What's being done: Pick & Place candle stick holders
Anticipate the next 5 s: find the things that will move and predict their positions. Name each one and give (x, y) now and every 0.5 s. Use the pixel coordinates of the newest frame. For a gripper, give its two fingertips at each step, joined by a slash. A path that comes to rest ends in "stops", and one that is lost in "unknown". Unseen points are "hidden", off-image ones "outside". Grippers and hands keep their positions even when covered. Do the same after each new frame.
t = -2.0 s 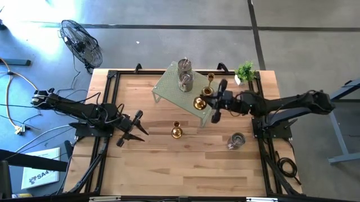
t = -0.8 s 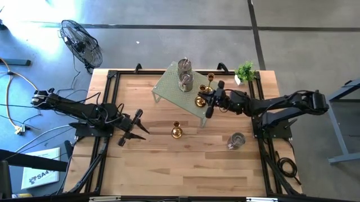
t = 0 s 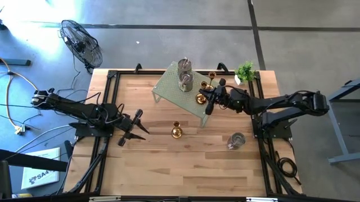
robot's right gripper: (199, 90)/(199, 90) (200, 90)/(200, 90) (200, 89)/(200, 89) (200, 92)/(201, 91) (197, 98)/(200, 92) (197, 102)/(201, 93) (205, 103)/(211, 94) (217, 125)/(219, 114) (219, 128)/(221, 117) (220, 120)/(224, 110) (218, 131)/(220, 117)

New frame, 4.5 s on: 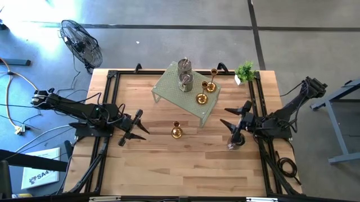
robot's right gripper: (220, 120)/(224, 110) (218, 131)/(220, 117) (219, 138)/(220, 119) (220, 139)/(221, 121) (229, 147)/(228, 129) (238, 153)/(239, 137) (236, 146)/(238, 130) (241, 150)/(241, 135) (239, 148)/(239, 133) stops

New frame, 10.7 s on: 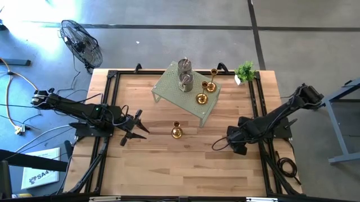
tinted glass candle holder: hidden hidden hidden hidden hidden (230, 139) (228, 140) (226, 142) (224, 143) (222, 144) (205, 140)
robot's left gripper: (150, 133)/(147, 139) (150, 133)/(147, 139) (150, 133)/(147, 139) (150, 133)/(147, 139) (150, 133)/(147, 139) (150, 133)/(147, 138) (152, 127)/(150, 132) (153, 121)/(152, 127) (153, 117)/(153, 126) (154, 117)/(152, 130) (156, 121)/(154, 132)
robot's right gripper: (236, 144)/(238, 130) (234, 145)/(237, 131) (232, 144)/(236, 130) (232, 144)/(236, 131) (231, 144)/(236, 133) (229, 143)/(234, 132) (226, 145)/(230, 134) (222, 148)/(226, 137) (222, 148)/(226, 136) (219, 148)/(223, 136) (206, 144)/(208, 130)

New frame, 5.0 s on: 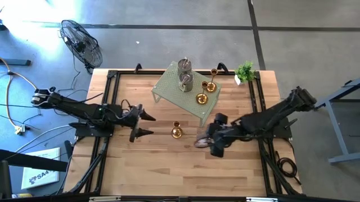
tinted glass candle holder: (205, 140) (190, 141) (184, 142) (184, 143) (184, 146) (186, 148) (186, 147) (183, 145) stops
robot's left gripper: (156, 121)/(154, 132) (170, 131)/(165, 144) (178, 138)/(172, 150) (182, 133)/(177, 146) (183, 138)/(177, 151) (186, 141)/(180, 154) (186, 138)/(181, 151) (187, 138)/(180, 153) (187, 138)/(180, 154) (187, 137)/(181, 152) (187, 136)/(182, 150)
robot's right gripper: (206, 144)/(208, 130) (187, 151)/(187, 135) (183, 149)/(183, 133) (183, 149)/(183, 133) (182, 150)/(182, 134) (183, 150)/(183, 134) (183, 149)/(183, 133) (182, 148)/(182, 132) (182, 149)/(181, 134) stops

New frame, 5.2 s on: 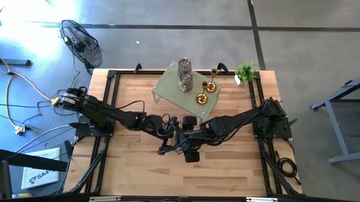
tinted glass candle holder: (182, 142) (182, 137) (170, 120) (151, 96) (157, 89) (162, 83) (166, 83) stops
robot's left gripper: (187, 135)/(182, 150) (186, 135)/(182, 149) (181, 118)/(179, 134) (158, 88)/(159, 106) (159, 72)/(159, 86) (167, 79)/(167, 91) (170, 80)/(172, 92) stops
robot's right gripper: (179, 148)/(179, 132) (176, 153)/(174, 135) (186, 164)/(186, 144) (198, 170)/(202, 150) (205, 163)/(211, 144) (208, 156)/(217, 138) (208, 155)/(217, 137) (208, 155)/(217, 137) (208, 155)/(217, 137) (205, 150)/(213, 132) (205, 150)/(213, 132)

